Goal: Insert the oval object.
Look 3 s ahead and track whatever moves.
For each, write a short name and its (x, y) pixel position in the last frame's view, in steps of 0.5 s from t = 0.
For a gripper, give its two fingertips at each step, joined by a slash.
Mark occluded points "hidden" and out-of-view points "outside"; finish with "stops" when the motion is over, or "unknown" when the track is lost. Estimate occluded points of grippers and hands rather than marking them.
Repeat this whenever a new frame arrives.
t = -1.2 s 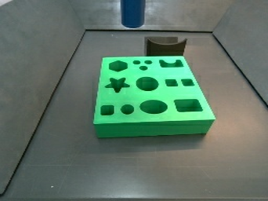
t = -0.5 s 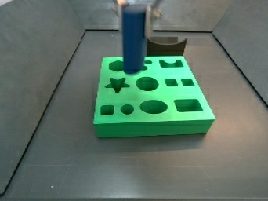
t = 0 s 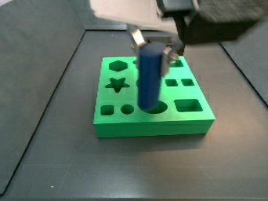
blue oval peg: (150, 76) (154, 85) (157, 89) (159, 88) (158, 87) (155, 90) (157, 100)
gripper: (162, 73)/(142, 67) (160, 86)/(143, 75) (165, 92)/(155, 79) (164, 90)/(160, 76) (162, 88)/(160, 75) (161, 92)/(159, 79) (159, 102)/(158, 88)

